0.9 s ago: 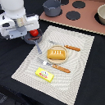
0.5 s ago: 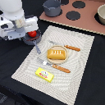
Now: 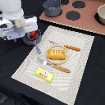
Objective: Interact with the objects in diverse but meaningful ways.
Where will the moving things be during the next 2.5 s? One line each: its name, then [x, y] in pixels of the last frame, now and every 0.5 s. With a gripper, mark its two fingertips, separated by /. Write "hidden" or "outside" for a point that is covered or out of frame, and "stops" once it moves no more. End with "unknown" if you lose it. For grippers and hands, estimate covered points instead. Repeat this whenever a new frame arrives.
gripper: [17, 39]/[27, 37] [12, 31]/[27, 29] [9, 20]/[25, 19] [18, 22]/[33, 20] [29, 24]/[44, 21] [37, 26]/[51, 22]

